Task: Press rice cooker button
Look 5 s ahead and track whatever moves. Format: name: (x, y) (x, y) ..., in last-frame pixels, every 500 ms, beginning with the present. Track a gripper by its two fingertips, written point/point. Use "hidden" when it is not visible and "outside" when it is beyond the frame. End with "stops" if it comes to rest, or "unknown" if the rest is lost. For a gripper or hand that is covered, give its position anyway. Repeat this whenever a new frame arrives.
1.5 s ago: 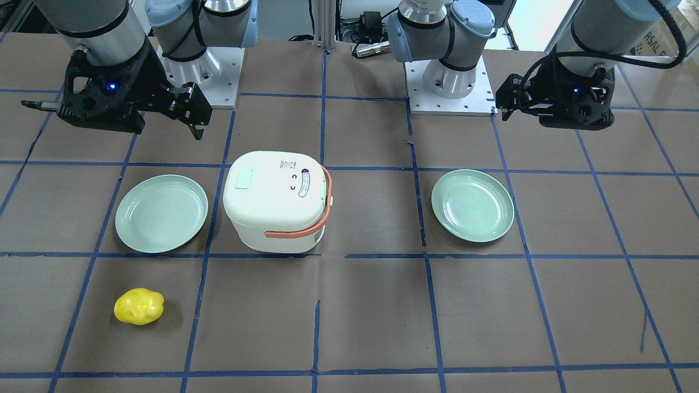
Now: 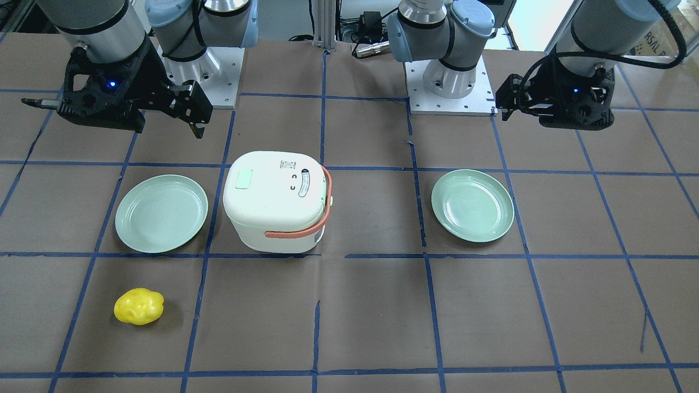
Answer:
robot's right gripper: (199, 134)/(143, 130) (201, 132)/(147, 128) (231, 132)/(198, 133) (227, 158)/(227, 158) (232, 173)/(232, 173) (234, 178)/(234, 178) (237, 179)/(237, 179) stops

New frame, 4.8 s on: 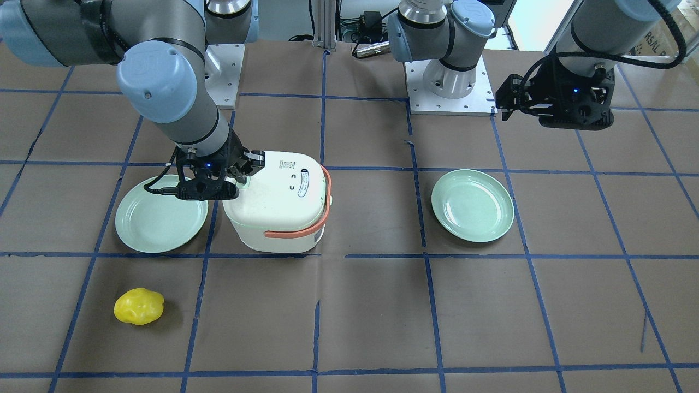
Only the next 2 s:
white rice cooker lid: (275, 189) (275, 187) (276, 185) (292, 175) (308, 166)
robot's right gripper: (242, 178)/(242, 178) (242, 177)/(242, 177) (240, 172)/(234, 172) (228, 145)/(178, 146) (204, 141)/(146, 143)

